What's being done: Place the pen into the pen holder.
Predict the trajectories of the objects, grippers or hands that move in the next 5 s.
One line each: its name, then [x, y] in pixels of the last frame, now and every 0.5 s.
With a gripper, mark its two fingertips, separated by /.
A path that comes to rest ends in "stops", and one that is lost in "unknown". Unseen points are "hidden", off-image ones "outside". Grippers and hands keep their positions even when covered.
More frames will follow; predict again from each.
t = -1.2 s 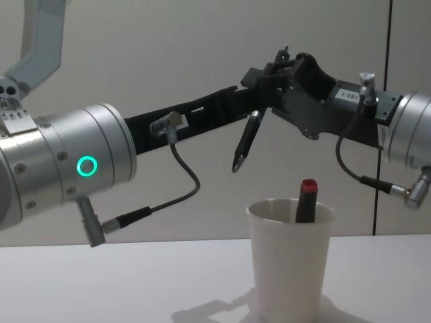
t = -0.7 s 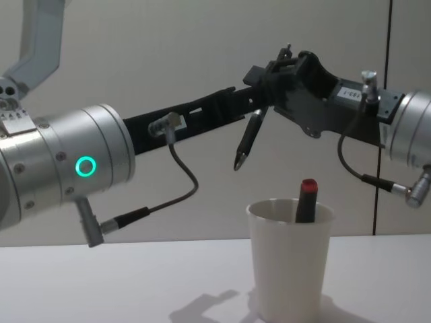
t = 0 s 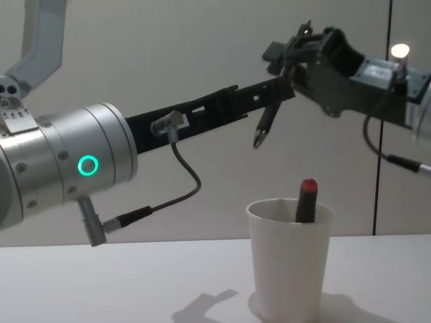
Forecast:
black ballpoint pen: [283, 84] [315, 65] [338, 67] [349, 80] [347, 95] [337, 111] [328, 126] [313, 168] [292, 229] [288, 241] [288, 241]
black marker with red end: [302, 245] [302, 245] [302, 245] [302, 245] [302, 245] [302, 245] [302, 245] [297, 245] [290, 246] stops
right gripper: [267, 51]/[272, 65] [299, 32]/[303, 47] [319, 35]/[323, 49] [326, 49]/[331, 60] [321, 68]/[326, 73] [308, 89]/[314, 90] [299, 106]/[306, 105] [291, 116]/[308, 111] [282, 121]/[312, 113] [301, 119]/[339, 113] [328, 116]/[372, 113]

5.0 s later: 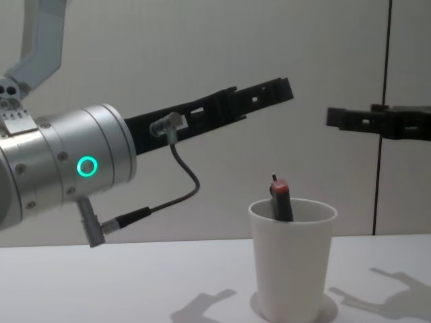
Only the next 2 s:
left gripper: [291, 88]/[273, 91] [266, 125]/[224, 123] [236, 159]/[172, 145] [218, 168]/[154, 145] [215, 169]/[152, 145]
right gripper: [328, 116]/[372, 113] [335, 132]/[384, 127] [349, 156]/[404, 149] [365, 173]/[425, 164] [369, 176]/[430, 168]

